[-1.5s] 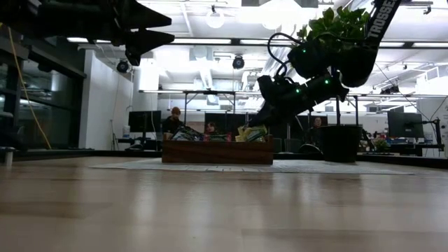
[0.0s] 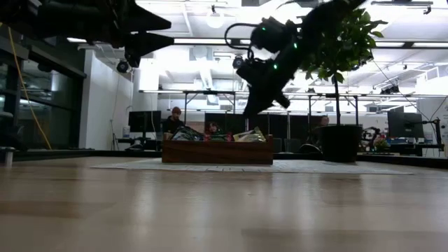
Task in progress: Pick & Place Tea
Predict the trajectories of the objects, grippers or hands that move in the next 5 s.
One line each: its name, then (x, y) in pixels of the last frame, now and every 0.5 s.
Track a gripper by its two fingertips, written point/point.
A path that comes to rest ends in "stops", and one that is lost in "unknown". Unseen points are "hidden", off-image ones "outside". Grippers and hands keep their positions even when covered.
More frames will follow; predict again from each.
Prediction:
robot's left gripper: (175, 38)/(172, 23) (174, 42)/(171, 27) (174, 41)/(170, 26) (174, 42)/(170, 27) (173, 43)/(169, 28) (172, 43)/(168, 27) (172, 43)/(168, 27) (172, 39)/(166, 23) (145, 23)/(137, 8) (119, 40)/(113, 28) (123, 55)/(120, 45)
robot's right gripper: (240, 118)/(241, 118) (245, 123)/(245, 123) (255, 143)/(255, 143) (253, 146)/(253, 146) (255, 151)/(255, 151) (255, 150)/(255, 150) (255, 140)/(255, 140) (255, 120)/(255, 120) (269, 49)/(269, 49) (303, 21)/(303, 21) (335, 26)/(335, 26)

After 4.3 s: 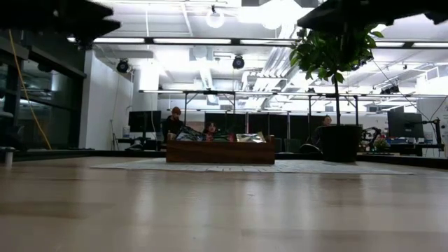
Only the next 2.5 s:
robot's left gripper: (123, 23)/(116, 11) (123, 45)/(119, 34) (123, 59)/(121, 50) (122, 70)/(121, 65) (120, 62)/(114, 62) (120, 64)/(115, 64)
robot's right gripper: (292, 25)/(292, 25) (327, 25)/(327, 25) (336, 32)/(336, 32) (342, 67)/(342, 67) (347, 76)/(347, 76) (347, 76)/(347, 76)

